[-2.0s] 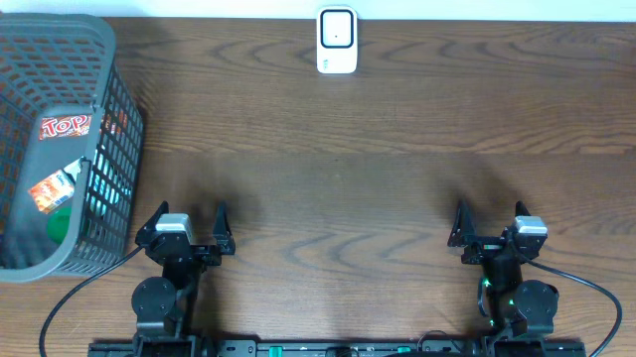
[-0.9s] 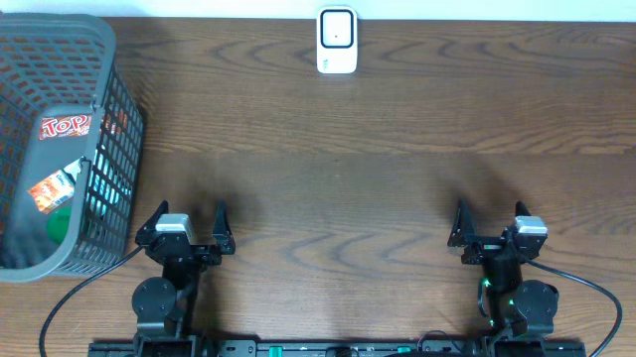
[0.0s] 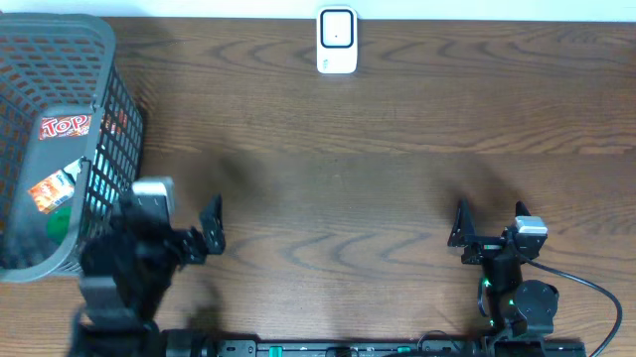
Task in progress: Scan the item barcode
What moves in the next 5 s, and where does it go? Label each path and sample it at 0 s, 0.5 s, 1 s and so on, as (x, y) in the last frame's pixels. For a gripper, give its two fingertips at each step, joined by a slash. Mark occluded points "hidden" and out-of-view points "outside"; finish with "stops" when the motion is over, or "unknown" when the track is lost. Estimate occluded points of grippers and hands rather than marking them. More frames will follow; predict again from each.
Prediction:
green-lidded jar: (65, 224) hidden (65, 224) (65, 224) (65, 224) (65, 224) hidden hidden hidden hidden (297, 127)
robot's left gripper: (161, 197)/(219, 197) (159, 163)/(217, 155) outside/(16, 150) outside/(3, 171) (23, 248)/(55, 200) (53, 250)/(85, 207) (74, 260)/(101, 222) (63, 247)/(84, 219) outside/(19, 118) (201, 104)/(239, 92) (284, 142)/(313, 133)

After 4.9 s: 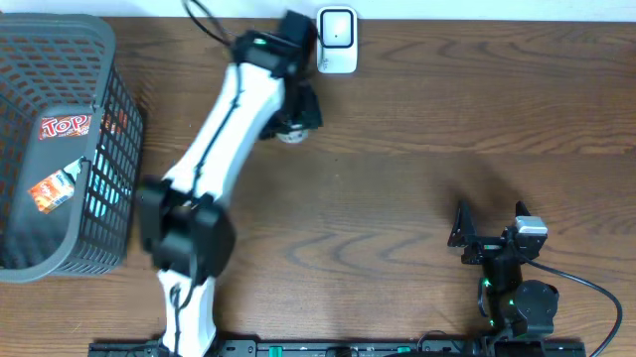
green-lidded jar: (292, 123) (315, 146) (324, 155) (324, 155) (324, 155) (324, 155) (324, 155) (324, 155) (324, 155) (324, 155) hidden
light teal packet: (91, 185) (91, 185) (91, 185) (91, 185) (91, 185) (92, 185) (85, 179) (80, 159) (257, 120) (369, 117) (382, 153)
robot's left gripper: (276, 134)/(307, 125) (308, 163)/(334, 152) (300, 163)/(341, 150) (109, 94)/(167, 58) (18, 178)/(60, 135) (82, 202)/(117, 168) (102, 195)/(114, 184) outside (219, 65)/(238, 59) (365, 134)/(380, 134) (365, 165)/(400, 166)

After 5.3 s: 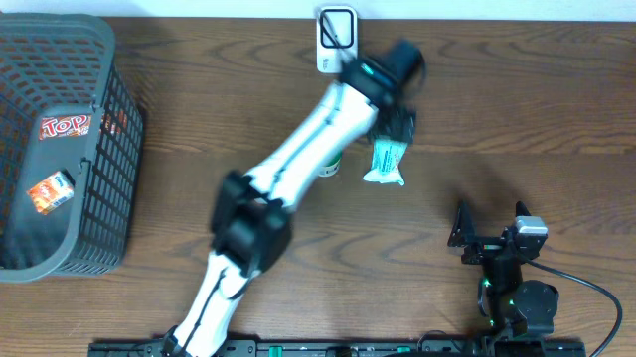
small orange pack: (51, 191) (51, 191) (51, 191) (51, 191) (51, 191) (51, 191) (51, 191) hidden (147, 90) (341, 117) hidden
robot's left gripper: (353, 129)/(401, 133) (28, 90)/(89, 48) outside/(36, 128) (36, 205)/(74, 165) (24, 214)/(65, 178) (35, 212)/(74, 180) (42, 212)/(66, 191) (2, 180)/(25, 154) (178, 82)/(211, 70) (351, 172)/(381, 175) (338, 204)/(374, 208)

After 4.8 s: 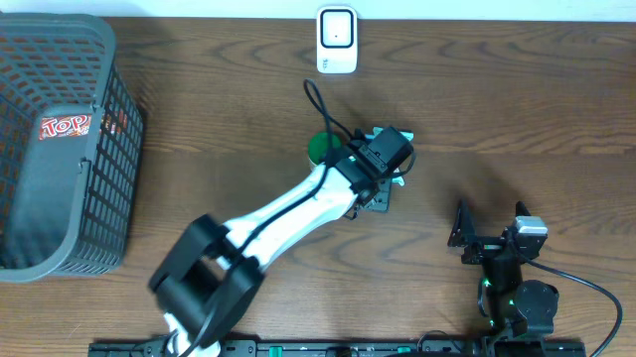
red Top candy bar: (82, 125) (82, 125) (82, 125) (82, 125) (82, 125) (82, 122) hidden (81, 139) (51, 128) (158, 127) (302, 130)
robot's left gripper: (349, 193)/(378, 196) (334, 189)/(375, 194) (265, 92)/(315, 92) outside (14, 107)/(48, 67) (47, 123)/(76, 88) (64, 139)/(90, 104) (81, 139)/(83, 138) (51, 134)/(52, 132) (85, 65)/(87, 63) (343, 94)/(345, 94)

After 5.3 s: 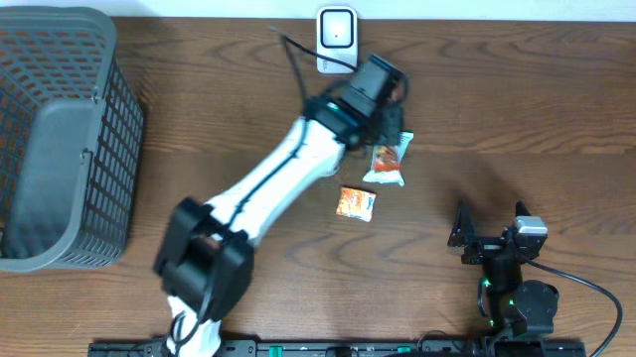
light teal packet: (389, 156) (382, 155) (376, 155) (366, 156) (359, 158) stops
red Top candy bar: (388, 132) (394, 146) (400, 160) (392, 156) (386, 150) (401, 145) (416, 140) (416, 140) (416, 140) (419, 138) (422, 136)
robot's left gripper: (391, 127)/(393, 127) (429, 165)/(431, 166) (408, 166)/(410, 166) (380, 153)/(396, 140) (382, 150)/(410, 133) (407, 137)/(436, 108) (398, 132)/(431, 106) (396, 93)/(419, 94) (406, 121)/(408, 121) (409, 132)/(410, 132) (415, 141)/(417, 141)

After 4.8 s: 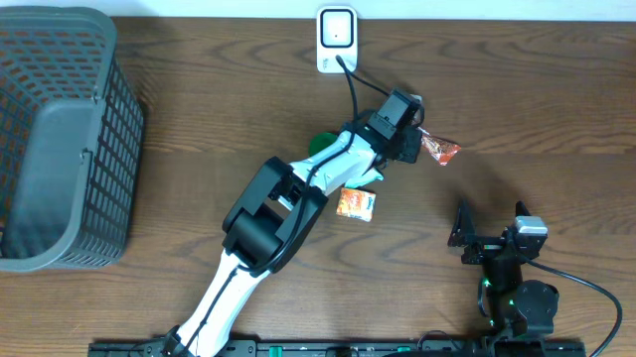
red Top candy bar: (421, 136) (422, 137) (423, 136) (425, 135) (431, 135) (434, 135) (434, 135) (434, 135) hidden hidden hidden
robot's left gripper: (413, 142)/(415, 142) (412, 127)/(428, 130) (417, 118)/(419, 119) (417, 124)/(419, 125) (427, 137)/(429, 137) (356, 60)/(387, 66) outside/(284, 12) outside/(96, 39) outside/(113, 49) outside/(52, 84) outside/(29, 84)
robot's right gripper: (463, 201)/(515, 203) (463, 201)/(515, 203) (463, 201)/(515, 203) (463, 201)/(515, 203) (463, 201)/(515, 203) (463, 201)/(515, 203) (465, 198)/(518, 201) (440, 199)/(479, 197) (386, 150)/(410, 156) (348, 142)/(381, 145) (353, 148)/(389, 143)

